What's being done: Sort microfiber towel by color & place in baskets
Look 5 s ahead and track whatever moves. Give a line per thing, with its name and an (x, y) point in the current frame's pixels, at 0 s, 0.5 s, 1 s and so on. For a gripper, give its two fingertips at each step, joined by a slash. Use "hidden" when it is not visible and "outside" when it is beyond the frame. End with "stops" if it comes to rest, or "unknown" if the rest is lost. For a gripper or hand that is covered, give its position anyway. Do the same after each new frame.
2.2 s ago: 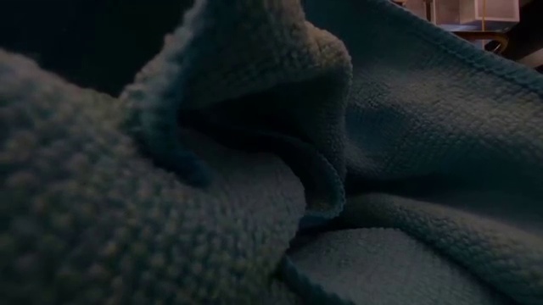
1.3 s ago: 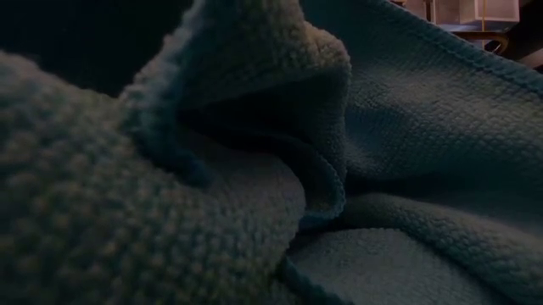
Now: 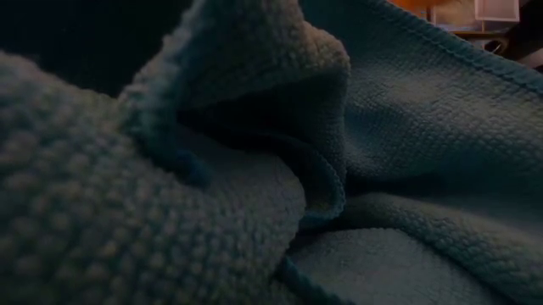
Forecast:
orange microfiber towel: (416, 5) hidden (462, 17) hidden hidden hidden hidden hidden hidden hidden hidden

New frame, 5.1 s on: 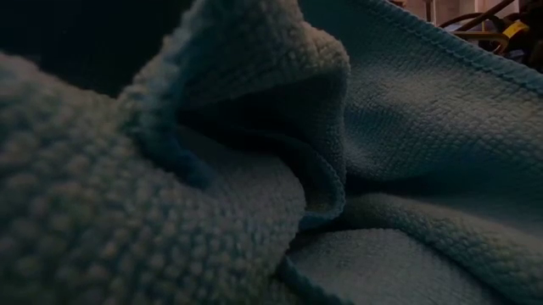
blue microfiber towel: (271, 157) (271, 157) (271, 157) (271, 157) (271, 157) (271, 157) (271, 157) (274, 158) (285, 164) (286, 176) (284, 173)
yellow microfiber towel: hidden hidden hidden hidden hidden hidden hidden hidden hidden (146, 20) (174, 11)

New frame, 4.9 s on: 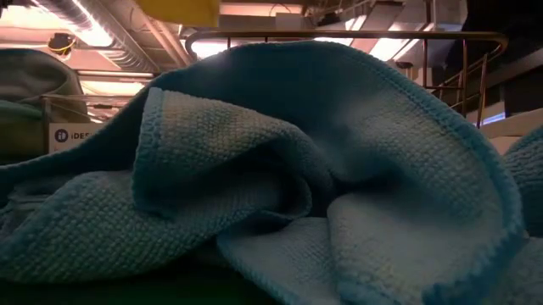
yellow microfiber towel: (178, 5) (158, 36) (129, 97) (103, 129) (94, 127) stops
clear plastic bin: (107, 137) (107, 137) (107, 137) (107, 137) (96, 134) stops
left gripper: outside outside (158, 58)/(168, 56) (120, 122)/(132, 122) (119, 128)/(144, 128) (142, 103)/(162, 102) (160, 79)/(174, 77) (162, 69)/(173, 66) (164, 58)/(172, 55) stops
right gripper: outside (450, 66)/(462, 69) (433, 56)/(448, 61) (407, 68)/(426, 71) (386, 82)/(408, 85) (375, 97)/(397, 100) (368, 112)/(391, 114) (367, 126)/(387, 128) (365, 140)/(384, 142) (367, 140)/(381, 141) (369, 140)/(379, 140)

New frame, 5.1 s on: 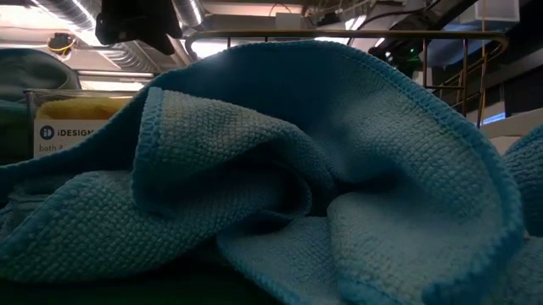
orange microfiber towel: hidden hidden (395, 78) (409, 30) (482, 47) (482, 85) (477, 103) (467, 120) hidden hidden hidden
left gripper: (167, 55)/(176, 53) (167, 55)/(176, 53) (167, 55)/(176, 53) (169, 55)/(177, 53) (169, 55)/(177, 53) (170, 55)/(178, 53) (170, 55)/(178, 53) (172, 54)/(180, 51) (176, 48)/(184, 44) (179, 36)/(188, 33) (176, 45)/(184, 42)
right gripper: (370, 140)/(378, 140) (372, 110)/(380, 110) (382, 37)/(390, 37) outside outside (467, 22)/(477, 20) (456, 63)/(467, 63) (464, 116)/(475, 116) (468, 138)/(484, 138) (468, 141)/(487, 141) (467, 135)/(485, 135)

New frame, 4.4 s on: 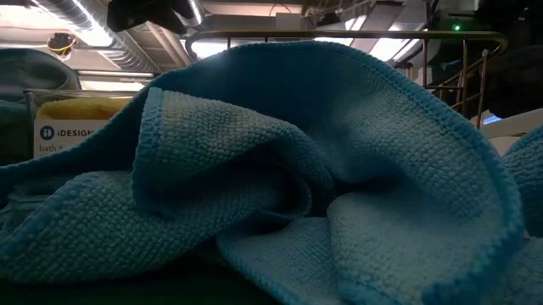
left gripper: (180, 35)/(188, 31) (177, 43)/(185, 40) (174, 52)/(181, 49) (164, 66)/(172, 63) (149, 84)/(160, 81) (150, 87)/(161, 85) (151, 90)/(162, 87) (151, 90)/(162, 88) (150, 93)/(161, 91) (145, 104)/(156, 103) (144, 126)/(156, 126)
right gripper: (468, 142)/(487, 142) (467, 136)/(486, 136) (465, 130)/(484, 130) (454, 117)/(473, 118) (437, 100)/(456, 103) (436, 111)/(455, 114) (438, 124)/(457, 126) (456, 139)/(473, 139) (463, 146)/(480, 146) (448, 134)/(465, 134) (441, 128)/(458, 128)

